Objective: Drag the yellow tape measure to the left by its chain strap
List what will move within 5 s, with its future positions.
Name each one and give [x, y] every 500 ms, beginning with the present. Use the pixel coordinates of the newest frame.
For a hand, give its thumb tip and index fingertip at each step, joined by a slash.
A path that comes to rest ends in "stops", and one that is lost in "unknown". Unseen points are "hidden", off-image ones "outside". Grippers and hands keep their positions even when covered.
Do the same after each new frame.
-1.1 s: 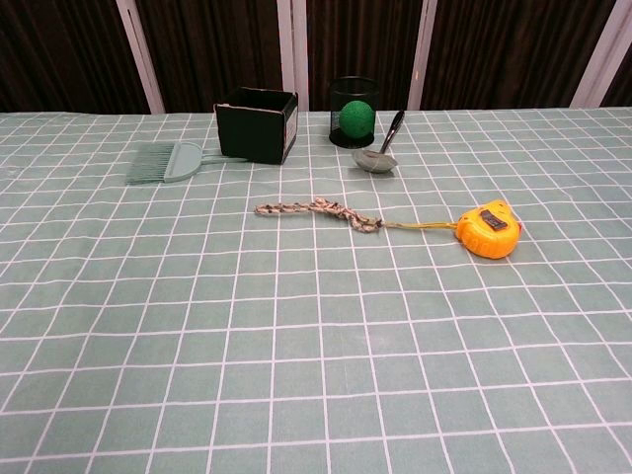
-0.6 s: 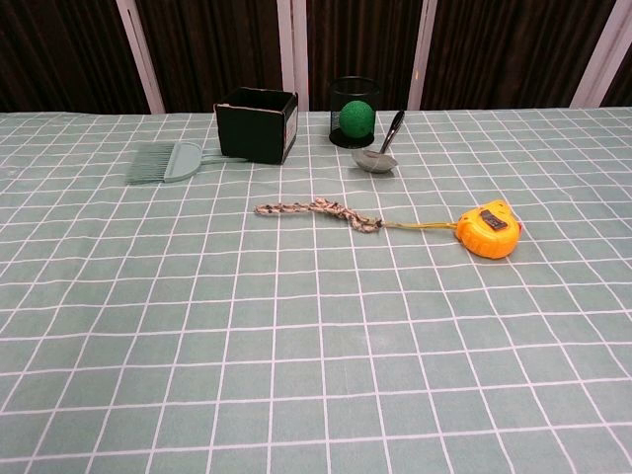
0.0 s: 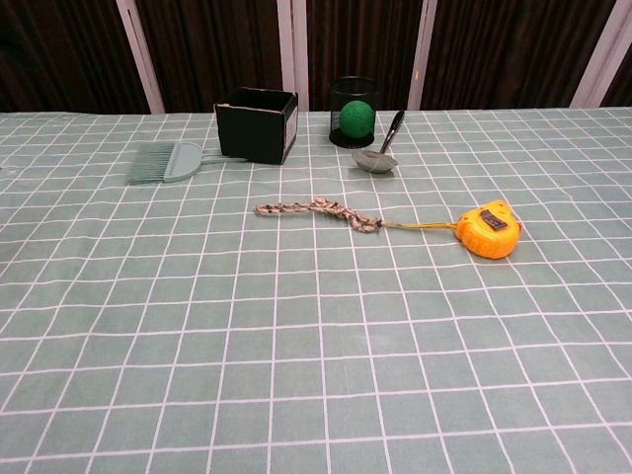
five-fingered robot hand: outside [156, 172]/[173, 133] [225, 190]/[234, 169] [247, 204]/[253, 190] [260, 218]/[265, 205] [270, 224]/[274, 210] [271, 224]/[274, 212] [274, 222]/[277, 211] [272, 224]/[275, 213] [271, 226]/[274, 215] [268, 221]/[272, 213]

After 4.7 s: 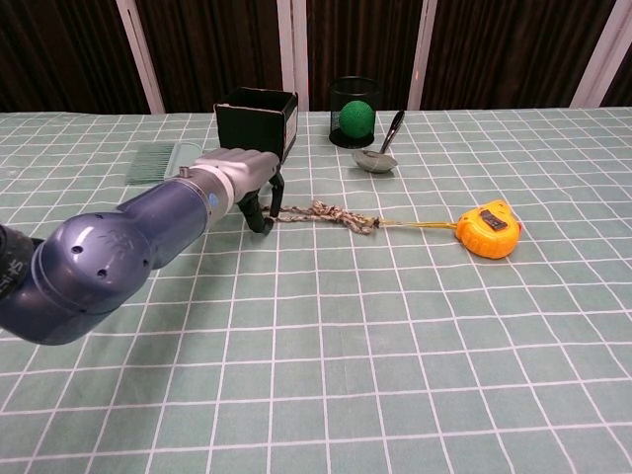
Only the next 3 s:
yellow tape measure: [488, 230] [488, 230] [453, 228] [407, 225] [296, 225] [190, 230] [142, 235]
braided rope strap: [324, 215] [322, 213] [288, 187] [242, 163] [125, 152] [32, 175] [12, 218]
five-fingered robot hand: [270, 227]/[273, 216] [268, 217]/[272, 210] [234, 177]/[238, 170] [186, 141]/[191, 133] outside outside outside

